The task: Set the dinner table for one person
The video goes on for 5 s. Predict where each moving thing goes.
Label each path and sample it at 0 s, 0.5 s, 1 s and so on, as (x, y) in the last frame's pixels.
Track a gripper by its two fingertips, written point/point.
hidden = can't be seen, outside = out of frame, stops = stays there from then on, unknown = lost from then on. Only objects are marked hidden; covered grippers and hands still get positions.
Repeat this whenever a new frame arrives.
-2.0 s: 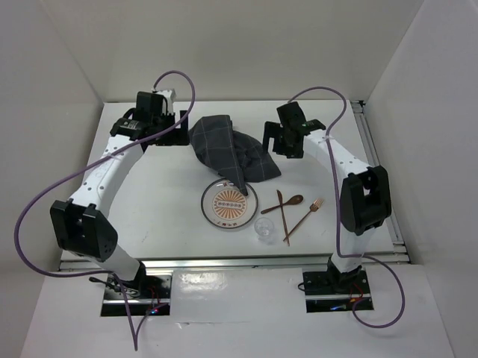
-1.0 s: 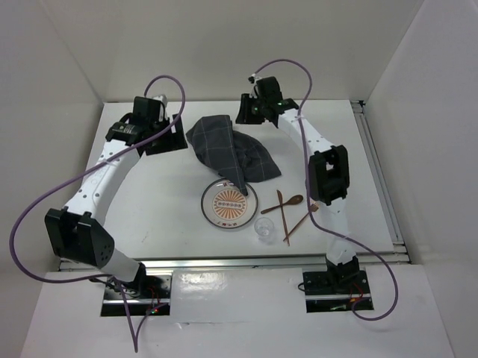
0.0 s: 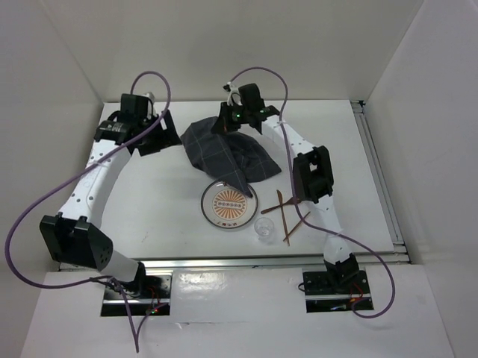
dark checked cloth placemat: (229, 153) (214, 165) (207, 177) (207, 177) (207, 177) (207, 177) (205, 171) (199, 151) (208, 154) (210, 156) (211, 156)
robot's left gripper: (159, 149)/(180, 142) (130, 138)/(146, 124) (148, 163)/(163, 150) (192, 174)/(211, 167) (157, 184)/(174, 170) (158, 188)/(173, 173) (165, 175)/(165, 175) (157, 122)/(157, 122) (169, 127)/(187, 117) (223, 135)/(226, 136) (211, 159)/(227, 163)
robot's right gripper: (211, 132)/(211, 132) (173, 196)/(175, 193) (217, 148)/(227, 143) (258, 161)/(271, 164) (256, 156)/(268, 162) (251, 155)/(251, 156) (249, 156)/(249, 156) (257, 141)/(257, 141) (267, 158)/(267, 158) (274, 158)/(274, 158) (277, 158)/(277, 158)

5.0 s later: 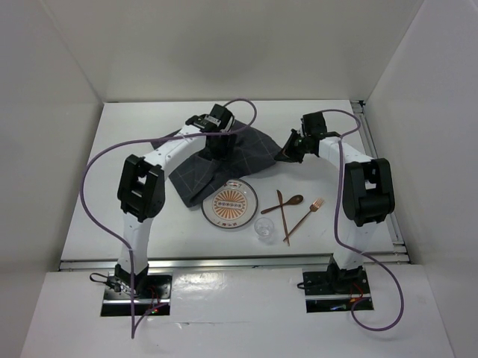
dark checked cloth placemat: (211, 156) (211, 156) (213, 154) (213, 154) (213, 154) (213, 152) (214, 143) (216, 128) (224, 131) (230, 120) (229, 99)
robot's left gripper: (211, 159)/(227, 163) (212, 164)/(217, 165) (182, 154)/(182, 154) (157, 172)/(171, 157) (182, 219)/(193, 201) (187, 208)/(193, 197) (179, 150)/(179, 150) (156, 116)/(156, 116) (142, 99)/(142, 99) (153, 78)/(153, 78) (160, 89)/(160, 89)
robot's right gripper: (277, 158)/(277, 158) (276, 159)/(276, 159) (276, 159)/(276, 159) (274, 159)/(274, 159) (273, 160)/(273, 160) (273, 160)/(273, 160) (272, 145)/(272, 145) (283, 119)/(283, 119) (299, 97)/(299, 97) (293, 77)/(293, 77) (292, 79)/(292, 79)

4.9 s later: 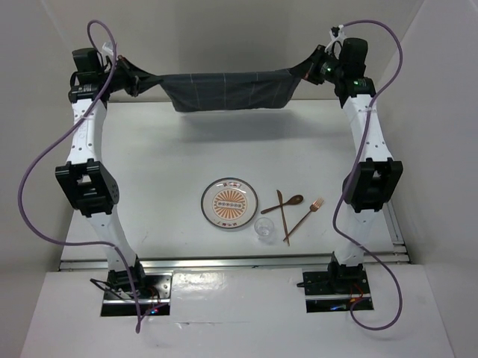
dark checked cloth placemat: (229, 90) (229, 138) (229, 158) (229, 158) (229, 159) stops
plate with orange sunburst: (229, 203) (229, 203) (229, 203) (229, 203) (229, 203) (229, 203) (229, 203) (227, 203) (220, 204) (219, 193) (226, 155)
robot's left gripper: (160, 79)/(160, 79) (160, 163)/(165, 151) (157, 153)/(158, 152) (181, 161)/(181, 161) (179, 176)/(179, 176) (169, 163)/(183, 155) (193, 230)/(206, 221) (207, 215)/(214, 210) (199, 213)/(199, 213) (191, 200)/(191, 200) (206, 157)/(206, 157)
robot's right gripper: (293, 71)/(293, 71) (278, 150)/(288, 156) (286, 166)/(292, 168) (275, 155)/(275, 155) (275, 174)/(275, 174) (268, 143)/(286, 149) (273, 146)/(292, 152) (276, 152)/(295, 157) (277, 156)/(297, 162) (278, 158)/(296, 163) (291, 160)/(296, 161)

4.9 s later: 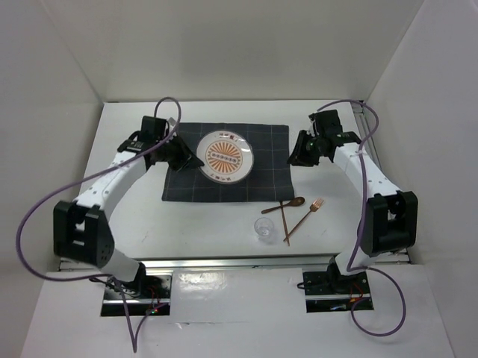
plate with orange sunburst: (225, 157) (233, 148) (232, 157) (232, 159) stops
clear drinking glass: (264, 228) (264, 228) (264, 228) (264, 228) (264, 228) (264, 228) (264, 228) (264, 228) (264, 228) (262, 212) (258, 162)
robot's left gripper: (202, 164)/(202, 164) (213, 153)/(213, 153) (212, 166)/(215, 164) (196, 167)/(205, 161) (182, 190)/(182, 190) (182, 193)/(182, 192) (179, 196)/(180, 196) (168, 175)/(173, 173) (168, 167)/(171, 165) (168, 171)/(172, 169) (171, 169)/(174, 168)
robot's right gripper: (289, 161)/(293, 163) (294, 159)/(298, 160) (291, 159)/(300, 162) (283, 164)/(294, 168) (272, 180)/(275, 181) (274, 187)/(274, 187) (275, 187)/(275, 187) (274, 163)/(292, 167) (265, 224)/(282, 227) (269, 227)/(269, 227) (268, 161)/(268, 161)

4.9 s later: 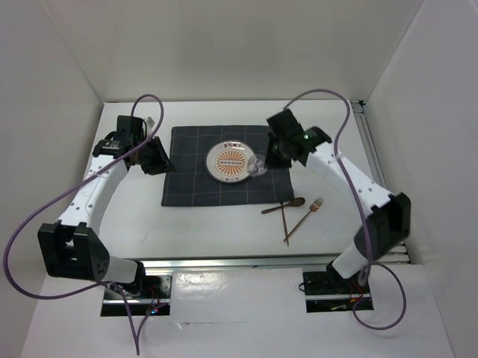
clear drinking glass: (257, 165) (267, 144) (271, 136) (271, 136) (271, 136) (271, 136) (271, 136) hidden (271, 136) stops
copper fork: (304, 219) (304, 219) (304, 219) (304, 219) (304, 219) (303, 219) (297, 215) (257, 182) (210, 155) (198, 163) (194, 168)
robot's left gripper: (171, 170)/(174, 168) (168, 176)/(174, 173) (167, 181)/(174, 178) (163, 183)/(181, 175) (170, 188)/(188, 182) (171, 189)/(189, 183) (172, 189)/(190, 183) (177, 170)/(194, 165) (164, 162)/(181, 153) (160, 166)/(178, 157) (161, 168)/(178, 159)
robot's right gripper: (268, 167)/(268, 167) (281, 133)/(281, 133) (277, 136)/(283, 138) (279, 123)/(301, 129) (305, 196)/(312, 200) (293, 216)/(304, 224) (298, 219)/(300, 220) (298, 189)/(300, 189) (210, 158)/(211, 159) (192, 165)/(194, 166) (190, 172)/(196, 173)

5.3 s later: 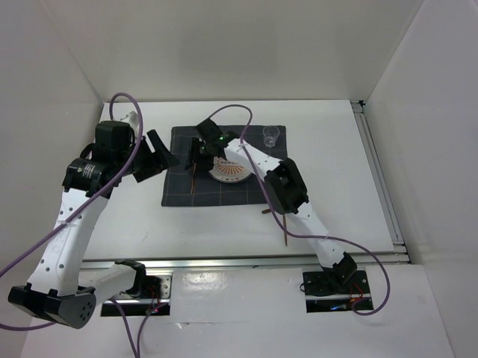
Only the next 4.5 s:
brown wooden spoon: (285, 206) (285, 206) (285, 206) (285, 206) (280, 200) (292, 196) (282, 184) (270, 170) stops
robot's left gripper: (161, 169)/(178, 161) (159, 166)/(177, 158) (169, 174)/(186, 165) (174, 176)/(190, 169) (176, 177)/(192, 170) (177, 179)/(193, 173) (177, 179)/(193, 173) (173, 180)/(190, 173) stops
robot's right gripper: (186, 169)/(196, 171) (230, 163)/(237, 165) (273, 210)/(284, 215) (268, 209)/(278, 214) (269, 208)/(274, 210) (284, 208)/(285, 209) (267, 177)/(268, 177) (268, 183)/(269, 183) (265, 181)/(271, 181) (279, 177)/(294, 179)

